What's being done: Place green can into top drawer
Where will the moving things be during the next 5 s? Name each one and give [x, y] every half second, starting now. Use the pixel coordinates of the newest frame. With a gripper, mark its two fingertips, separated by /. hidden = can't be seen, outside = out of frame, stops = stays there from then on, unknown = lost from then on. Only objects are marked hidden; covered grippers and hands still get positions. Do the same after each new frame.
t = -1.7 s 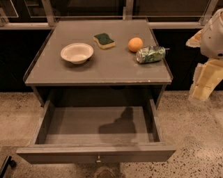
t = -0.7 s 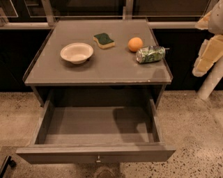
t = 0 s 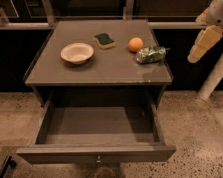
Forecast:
robot gripper with yellow fingers: [191, 60]/[197, 21] [188, 58]/[199, 21] [182, 56]/[194, 23] [173, 56]/[184, 27] [163, 60]/[171, 33] [155, 63]/[160, 40] [151, 65]/[154, 45] [149, 64]/[153, 48] [149, 63]/[152, 50] [149, 63]/[151, 51] [154, 62]/[156, 50]

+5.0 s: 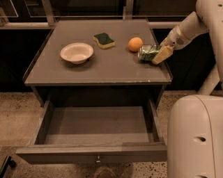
green soda can: [153, 53] [163, 44] [165, 45] [164, 49] [164, 53] [159, 69] [153, 85] [144, 100] [131, 110] [124, 117] [123, 119]
robot gripper with yellow fingers: [154, 62]/[156, 50] [165, 55]/[166, 42] [167, 57]/[168, 42] [166, 62]/[167, 47] [167, 67]/[168, 50] [161, 82]/[162, 66] [155, 98]/[157, 82] [146, 112]/[147, 97] [134, 122]/[136, 107] [126, 128]/[128, 114] [126, 130]/[127, 116]

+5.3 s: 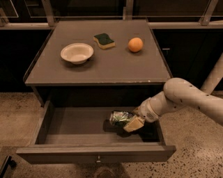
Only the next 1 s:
green soda can: [123, 119] [123, 121] [124, 130]
robot gripper with yellow fingers: [126, 130]/[128, 116] [126, 131]/[129, 113] [127, 137]/[135, 105]

